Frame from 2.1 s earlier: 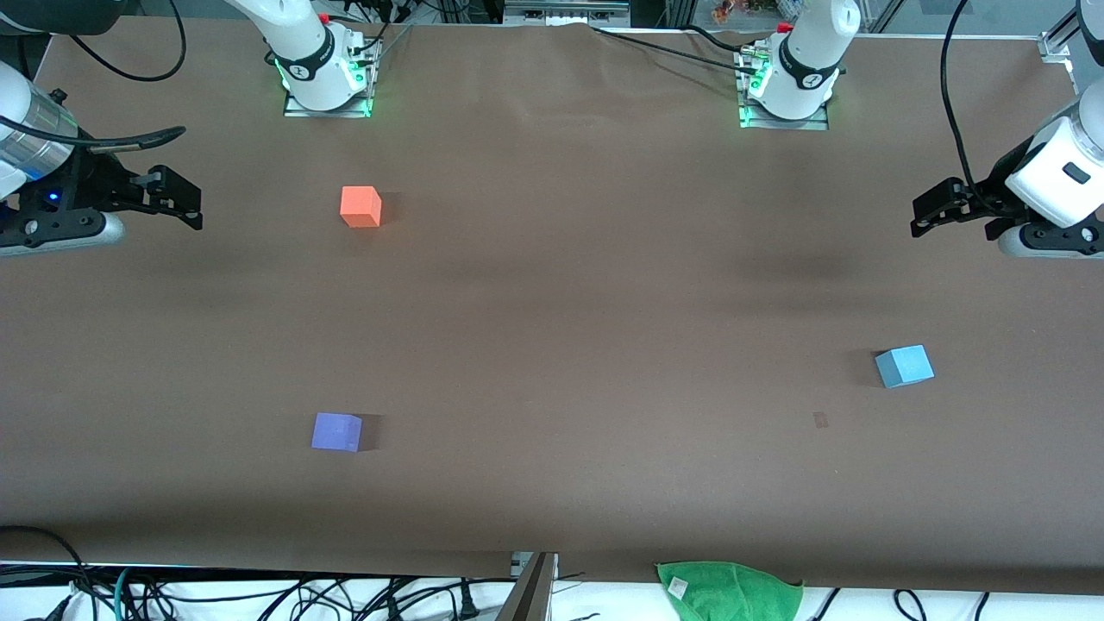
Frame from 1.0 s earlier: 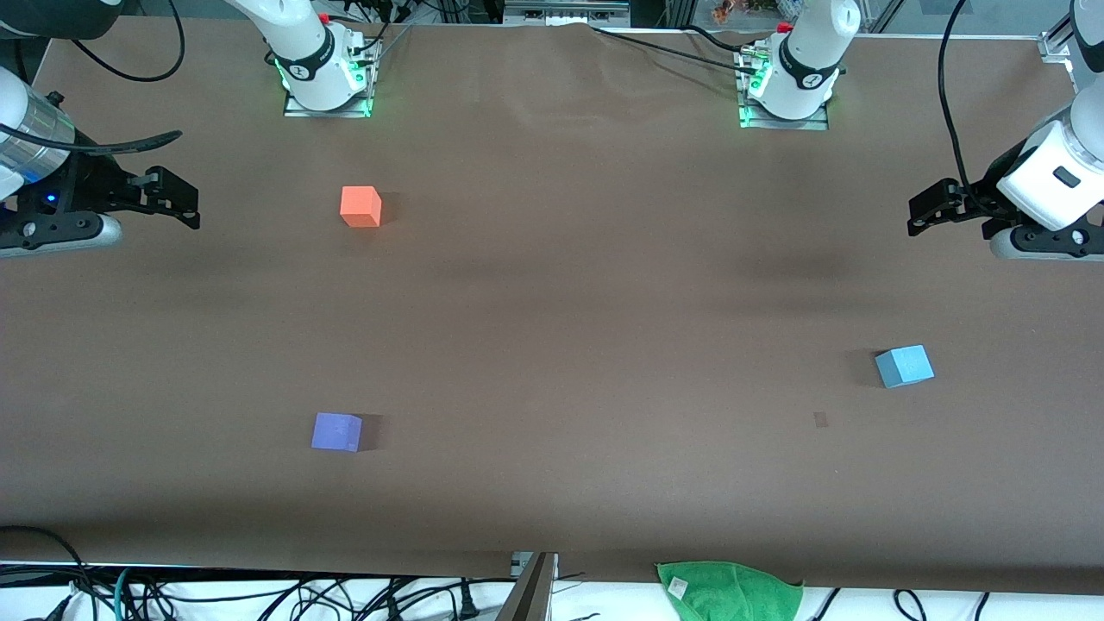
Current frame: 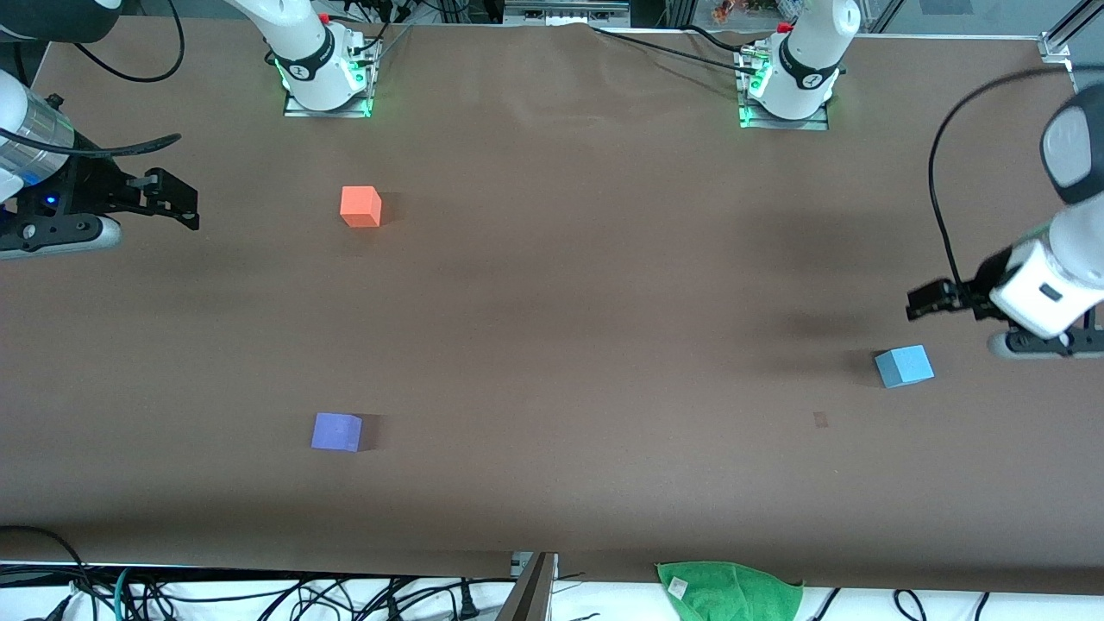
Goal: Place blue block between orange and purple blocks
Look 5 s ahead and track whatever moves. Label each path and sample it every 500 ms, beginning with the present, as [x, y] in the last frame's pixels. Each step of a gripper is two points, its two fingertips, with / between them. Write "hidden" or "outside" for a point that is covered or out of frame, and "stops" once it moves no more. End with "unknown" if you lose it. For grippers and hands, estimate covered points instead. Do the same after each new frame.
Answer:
light blue block: [904, 366] [904, 366] [904, 366] [904, 366] [903, 362] [823, 344] hidden hidden hidden [581, 304] [581, 304]
robot's left gripper: [911, 316]/[973, 314] [917, 376]/[967, 370] [895, 379]/[941, 372] [888, 373]/[929, 366] [888, 364]/[914, 360] [819, 341]/[852, 343] [641, 300]/[672, 301] [577, 305]/[604, 304] [559, 300]/[596, 298] [583, 262]/[636, 259] [747, 230]/[811, 224]
robot's right gripper: [121, 231]/[193, 224] [121, 231]/[192, 224] [121, 231]/[192, 223] [120, 231]/[192, 223] [117, 231]/[189, 224] [117, 231]/[189, 224] [121, 239]/[192, 232] [148, 275]/[215, 268] [174, 282]/[238, 274] [215, 299]/[274, 290] [329, 305]/[383, 300]

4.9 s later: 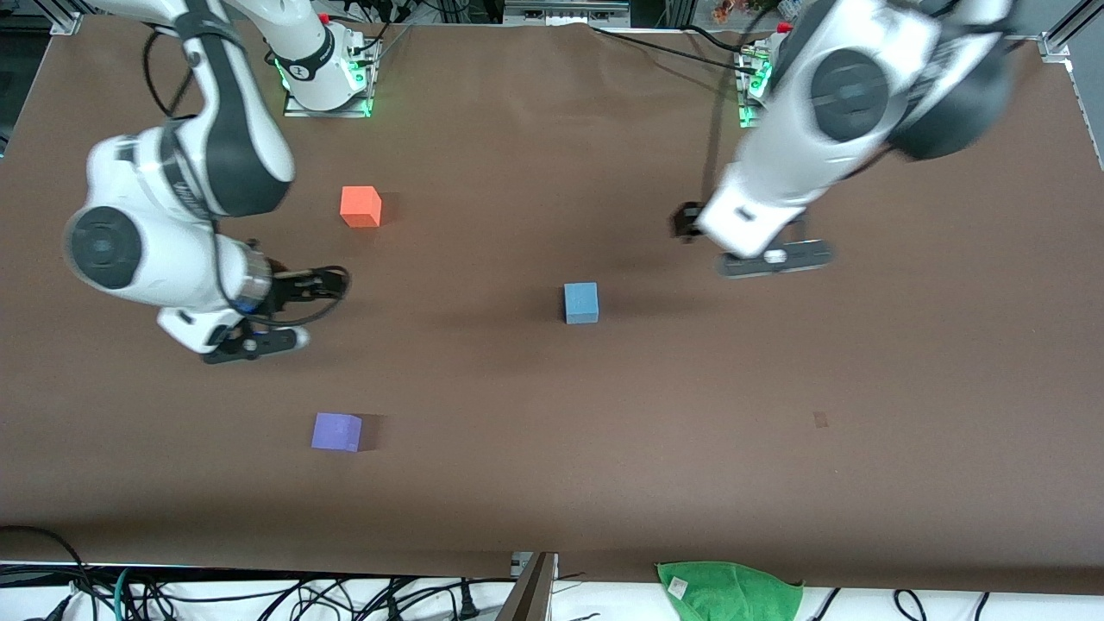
light blue block: [581, 304] [581, 304] [581, 304] [581, 304] [581, 304] [581, 304] [580, 308] [525, 318] [400, 319] [345, 304] [348, 304]
robot's left gripper: [693, 235]/[754, 227] [859, 246]/[925, 249] [922, 219]/[986, 219] [932, 216]/[995, 214] [916, 211]/[982, 211] [910, 208]/[975, 210] [908, 208]/[974, 209] stops
robot's right gripper: [286, 304]/[341, 295] [469, 279]/[518, 284] [529, 274]/[574, 282] [559, 281]/[605, 285] [561, 286]/[606, 288] [560, 291]/[604, 292] [568, 298]/[594, 299] [520, 307]/[546, 307] [375, 310]/[402, 309] [329, 291]/[355, 291] [333, 291]/[358, 292]

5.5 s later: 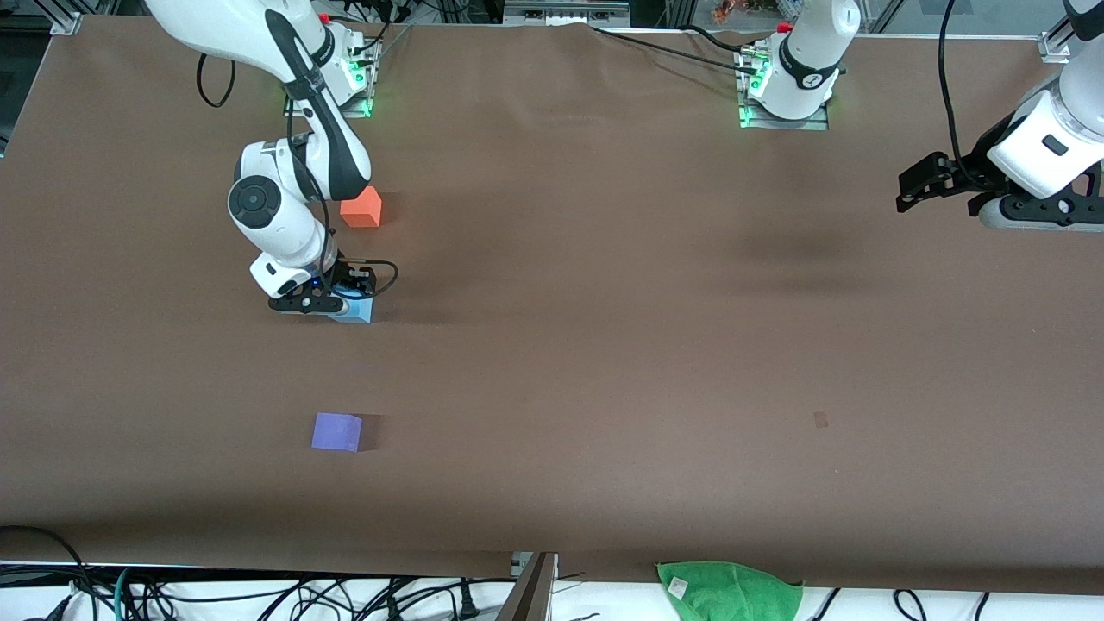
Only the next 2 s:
robot's right gripper: [335, 293]/[364, 294] [321, 285]/[367, 285] [247, 233]/[304, 232] [194, 207]/[256, 204] [149, 210]/[214, 205]

